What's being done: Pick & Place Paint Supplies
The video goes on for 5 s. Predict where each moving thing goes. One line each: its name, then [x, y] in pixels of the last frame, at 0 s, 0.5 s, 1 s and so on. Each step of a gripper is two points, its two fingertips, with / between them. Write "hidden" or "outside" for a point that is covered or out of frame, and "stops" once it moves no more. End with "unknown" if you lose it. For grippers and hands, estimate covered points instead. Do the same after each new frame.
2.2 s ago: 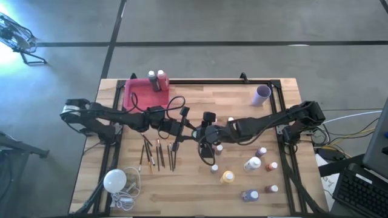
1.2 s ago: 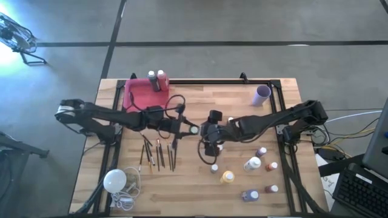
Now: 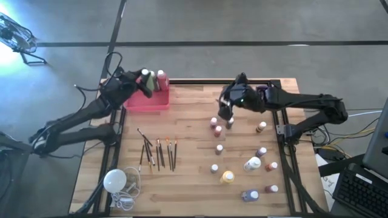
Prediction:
robot's left gripper: [145, 69]/[150, 72] [137, 65]/[141, 67] [137, 66]/[142, 67] [137, 65]/[142, 66] [137, 68]/[141, 69] [138, 68]/[143, 69] [142, 69]/[146, 70] stops
robot's right gripper: [217, 99]/[223, 88] [218, 87]/[225, 78] stops

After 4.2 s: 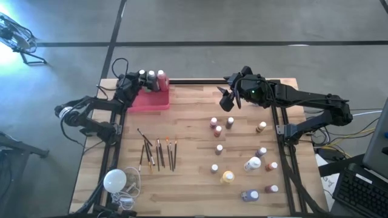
robot's left gripper: [142, 71]/[146, 72] [141, 70]/[146, 71] [141, 70]/[146, 71] [141, 70]/[147, 71] [137, 66]/[144, 67] [141, 62]/[146, 66] [159, 79]/[160, 85] [171, 90]/[173, 98] [173, 94]/[174, 101] [179, 105]/[180, 113] [182, 115]/[182, 123]

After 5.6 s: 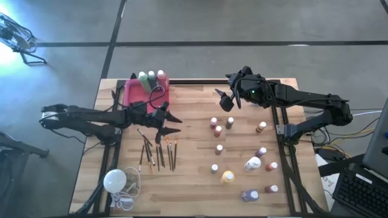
robot's right gripper: [216, 90]/[225, 77] [216, 90]/[225, 77] [213, 99]/[220, 86] [219, 129]/[221, 114] [226, 142]/[228, 128] [233, 157]/[234, 146] [238, 171]/[239, 161] [238, 176]/[239, 165] [239, 162]/[241, 150] [263, 155]/[268, 147] [265, 169]/[272, 161]

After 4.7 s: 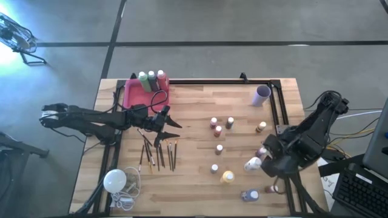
white paint bottle: [252, 164] [252, 164] [252, 164] [252, 164] [252, 163] [251, 163] [249, 162] [247, 159] [247, 158] [247, 156] [246, 152]
robot's right gripper: [267, 160]/[273, 152] [261, 172]/[267, 164] [258, 174]/[262, 167] [253, 170]/[259, 161] [249, 168]/[255, 157] [246, 170]/[252, 159] [243, 166]/[249, 156] [241, 163]/[246, 154] [239, 159]/[245, 151] [241, 158]/[244, 152] [240, 155]/[243, 148]

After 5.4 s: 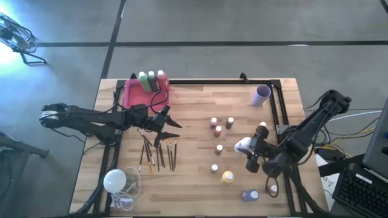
white paint bottle: [244, 146] [234, 139] [216, 138] [202, 135] [200, 135] [200, 136] [199, 136] [199, 136] [199, 136] [193, 130] [177, 114]
robot's left gripper: [182, 128]/[180, 136] [183, 126]/[181, 135] [183, 123]/[181, 132] [184, 125]/[182, 135] [198, 130]/[196, 139] [199, 131]/[197, 140] [204, 132]/[201, 142] [205, 134]/[203, 141] [204, 135]/[203, 141] [203, 129]/[202, 135] [181, 107]/[182, 114]
robot's right gripper: [238, 148]/[241, 140] [228, 143]/[230, 134] [211, 142]/[212, 133] [198, 139]/[199, 130] [197, 138]/[198, 130] [196, 139]/[197, 130] [195, 139]/[195, 131] [196, 139]/[196, 131] [196, 140]/[196, 131] [200, 141]/[202, 128] [214, 137]/[218, 125]

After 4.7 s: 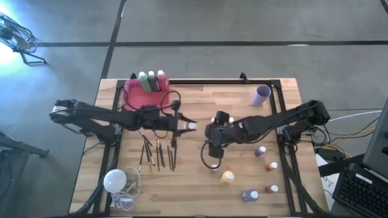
white paint bottle: [190, 127] [169, 107] [151, 89] [142, 84] [135, 84] [134, 85] [135, 85] [137, 86] [140, 86] [143, 87] [144, 87]
robot's left gripper: [196, 122]/[196, 128] [172, 97]/[174, 103] [150, 76]/[153, 80] [137, 72]/[142, 75] [128, 72]/[133, 73] [128, 72]/[132, 72] [126, 72]/[131, 72] [132, 75]/[136, 75] [144, 75]/[149, 76] [149, 74]/[153, 75] [137, 77]/[141, 77]
robot's right gripper: [207, 140]/[210, 127] [219, 129]/[223, 119] [226, 111]/[231, 103] stops

